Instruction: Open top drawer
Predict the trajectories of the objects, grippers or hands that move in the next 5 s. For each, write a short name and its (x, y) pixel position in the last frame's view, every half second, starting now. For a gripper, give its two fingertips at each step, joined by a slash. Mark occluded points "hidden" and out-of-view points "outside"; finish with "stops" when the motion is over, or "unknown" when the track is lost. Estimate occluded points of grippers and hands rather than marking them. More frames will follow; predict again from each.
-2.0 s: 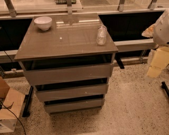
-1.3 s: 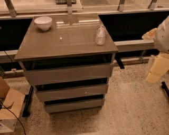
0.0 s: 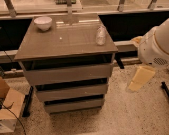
robot gripper with yellow fingers: (129, 91)/(131, 41) (119, 94)/(119, 48) (115, 95)/(114, 52) (109, 95)/(110, 55) (105, 91)/(108, 56) (102, 88)/(106, 57) (100, 87)/(104, 59) (96, 86)/(100, 59) (94, 83)/(98, 59) (93, 80)/(97, 61) (93, 77)/(95, 66)

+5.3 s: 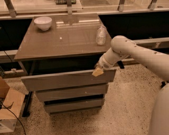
gray top drawer: (68, 75) (69, 76) (69, 76) (69, 77) (69, 77) (69, 79) (69, 81) (69, 81) (69, 81) (69, 81) (69, 82)
robot gripper with yellow fingers: (94, 75)/(95, 69) (92, 79)/(92, 70) (92, 84)/(94, 65) (93, 86)/(96, 66) (95, 86)/(96, 72) (98, 87)/(98, 78) (98, 87)/(98, 81) (98, 87)/(98, 80) (97, 91)/(97, 78) (97, 98)/(98, 76) (98, 103)/(99, 80)

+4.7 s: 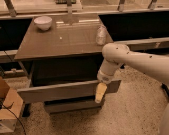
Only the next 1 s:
gray top drawer: (69, 81) (69, 83) (69, 84)
robot gripper with yellow fingers: (98, 102)/(99, 77) (98, 101)/(99, 82) (99, 97)/(100, 89)

